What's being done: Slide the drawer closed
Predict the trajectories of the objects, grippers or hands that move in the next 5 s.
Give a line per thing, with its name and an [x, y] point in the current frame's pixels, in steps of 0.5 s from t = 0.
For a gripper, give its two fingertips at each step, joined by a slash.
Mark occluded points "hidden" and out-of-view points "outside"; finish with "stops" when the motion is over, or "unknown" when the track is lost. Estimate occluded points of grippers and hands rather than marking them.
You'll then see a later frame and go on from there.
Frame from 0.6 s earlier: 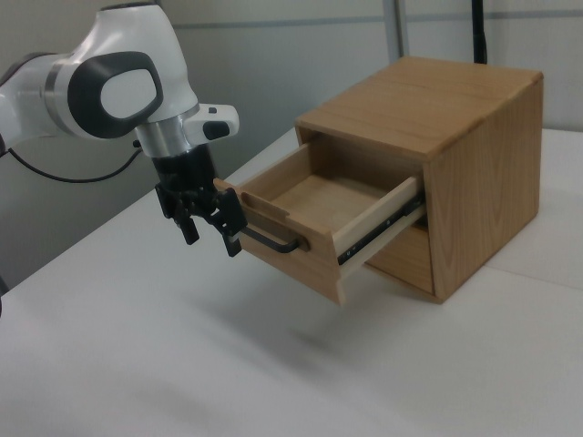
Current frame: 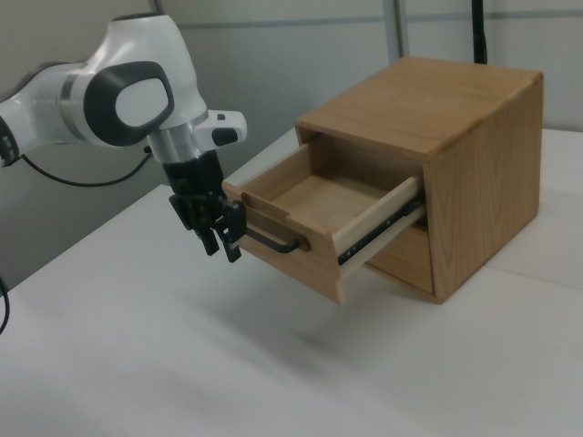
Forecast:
wooden drawer with black handle: [319, 216] [321, 214] [323, 213] [331, 206] [343, 195] [355, 185] [358, 178] [361, 171] stops
gripper: [236, 258]/[216, 252] [244, 265]/[243, 265] [259, 257]/[258, 257] [282, 237]/[281, 237] [307, 218]/[306, 218] [325, 197]/[325, 197] [343, 186]/[342, 186] [352, 186]/[352, 186] [352, 187]/[351, 187] [313, 223]/[313, 223] [267, 240]/[248, 236]

